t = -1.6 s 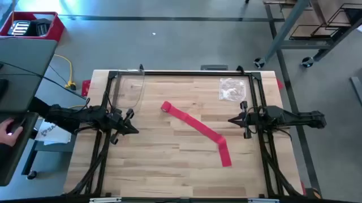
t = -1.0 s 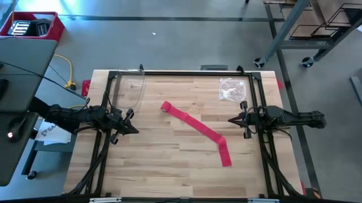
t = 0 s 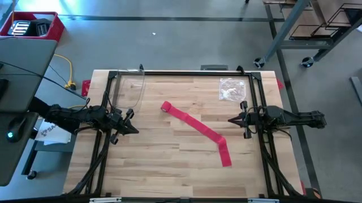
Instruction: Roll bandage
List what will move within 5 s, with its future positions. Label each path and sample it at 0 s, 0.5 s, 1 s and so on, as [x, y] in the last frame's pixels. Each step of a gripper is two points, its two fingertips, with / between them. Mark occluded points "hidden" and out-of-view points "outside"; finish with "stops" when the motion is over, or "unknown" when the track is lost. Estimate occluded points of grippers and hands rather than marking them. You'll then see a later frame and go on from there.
pink bandage roll: [199, 128] [199, 128] [199, 128] [199, 128] [199, 128] [199, 128] [199, 128] [200, 128] [200, 127] [191, 104] [181, 81]
robot's left gripper: [139, 133]/[139, 133] [138, 116]/[138, 116] [141, 104]/[141, 104] [165, 101]/[165, 101] [164, 111]/[167, 116] [162, 105]/[164, 112] [165, 104]/[167, 110] [167, 103]/[169, 107] [169, 99]/[169, 99] [174, 70]/[174, 71] [169, 55]/[170, 55]

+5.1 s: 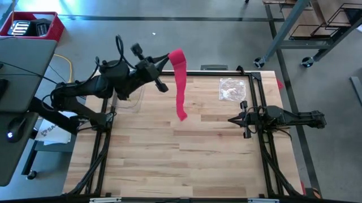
pink bandage roll: [179, 77] [182, 78] [185, 80] [186, 85] [187, 92] [188, 99] stops
robot's left gripper: [170, 55]/[170, 55] [178, 55]/[178, 55] [177, 56]/[177, 56] [182, 71]/[183, 71] [183, 77]/[183, 78] [183, 78]/[183, 79] [181, 69]/[182, 74] [188, 74]/[189, 78] [188, 73]/[189, 74] [187, 76]/[188, 77] [187, 76]/[188, 78]
robot's right gripper: [228, 120]/[228, 120] [234, 111]/[234, 111] [237, 92]/[237, 92] [220, 77]/[220, 75] [196, 86]/[195, 80] [190, 82]/[190, 78] [189, 76]/[189, 74] [191, 81]/[192, 79] [194, 82]/[196, 71] [199, 84]/[199, 74] [191, 83]/[191, 76]

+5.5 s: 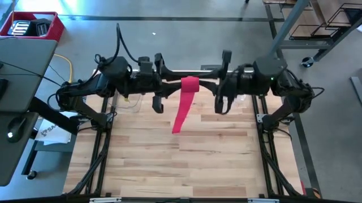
pink bandage roll: [186, 99] [188, 104] [189, 108] [190, 109] [192, 108] [193, 107] [189, 106] [185, 104] [185, 101] [188, 99] [180, 84]
robot's left gripper: [189, 79]/[189, 85] [189, 86]/[189, 88] [188, 87]/[188, 88] [188, 83]/[188, 87] [193, 85]/[193, 89] [196, 87]/[196, 89] [194, 88]/[194, 89] [193, 86]/[193, 91] [188, 83]/[188, 90] [189, 83]/[189, 85] [171, 56]/[171, 56]
robot's right gripper: [192, 81]/[192, 79] [193, 87]/[194, 84] [192, 90]/[193, 80] [192, 85]/[192, 83] [194, 87]/[195, 84] [196, 88]/[196, 85] [197, 95]/[198, 88] [194, 94]/[194, 91] [194, 90]/[194, 89] [195, 89]/[196, 86] [200, 84]/[203, 76]

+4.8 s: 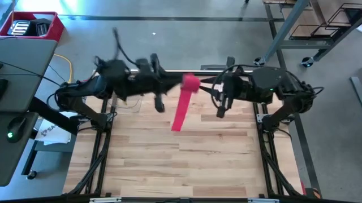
pink bandage roll: [186, 96] [171, 65] [184, 79] [182, 80] [172, 83] [168, 98] [172, 113] [175, 115] [174, 105] [196, 102] [184, 109]
robot's left gripper: [183, 73]/[183, 73] [167, 51]/[167, 51] [175, 57]/[175, 57] [173, 68]/[173, 68] [154, 73]/[154, 73] [154, 96]/[154, 96] [151, 118]/[151, 118] [152, 116]/[152, 116] [179, 88]/[179, 88] [202, 89]/[201, 89] [174, 99]/[174, 99]
robot's right gripper: [198, 87]/[199, 83] [192, 79]/[195, 68] [179, 70]/[182, 60] [187, 67]/[187, 67] [197, 74]/[197, 74] [212, 70]/[212, 70] [232, 74]/[232, 74] [232, 89]/[233, 85] [232, 87]/[233, 75] [231, 90]/[232, 80] [211, 107]/[213, 100]

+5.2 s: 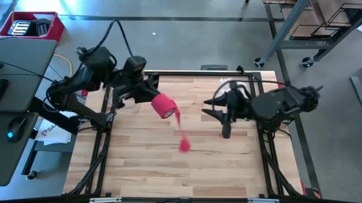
pink bandage roll: [170, 115] [174, 107] [186, 98] [186, 101] [187, 104] [189, 107] [193, 110] [197, 113] [196, 117] [191, 122] [183, 114]
robot's left gripper: [166, 99]/[166, 99] [175, 91]/[175, 91] [177, 84]/[177, 84] [178, 91]/[178, 91] [175, 110]/[175, 110] [174, 117]/[174, 117] [173, 120]/[173, 120] [174, 128]/[174, 128] [176, 125]/[176, 125] [179, 116]/[179, 116] [181, 103]/[181, 103]
robot's right gripper: [202, 110]/[203, 103] [190, 106]/[192, 99] [190, 101]/[193, 87] [179, 89]/[181, 83] [191, 79]/[191, 79] [205, 61]/[205, 61] [213, 54]/[213, 54] [208, 69]/[208, 69] [210, 97]/[211, 95] [206, 125]/[207, 118] [210, 139]/[210, 132]

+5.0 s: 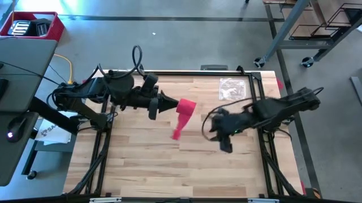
pink bandage roll: [183, 114] [185, 112] [187, 112] [187, 110] [187, 108] [189, 108] [190, 108] [191, 108] [191, 110] [191, 112] [190, 113]
robot's left gripper: [181, 103]/[181, 103] [182, 99]/[182, 99] [183, 98]/[183, 98] [183, 96]/[183, 96] [183, 95]/[184, 95] [171, 86]/[172, 92] [183, 90]/[184, 101] [183, 83]/[186, 95] [182, 91]/[184, 103] [181, 92]/[184, 104] [188, 97]/[188, 104]
robot's right gripper: [210, 139]/[210, 132] [224, 101]/[224, 92] [204, 98]/[205, 90] [195, 101]/[197, 91] [189, 99]/[190, 92] [193, 90]/[193, 89] [196, 95]/[196, 95] [191, 97]/[191, 96] [190, 102]/[190, 102] stops

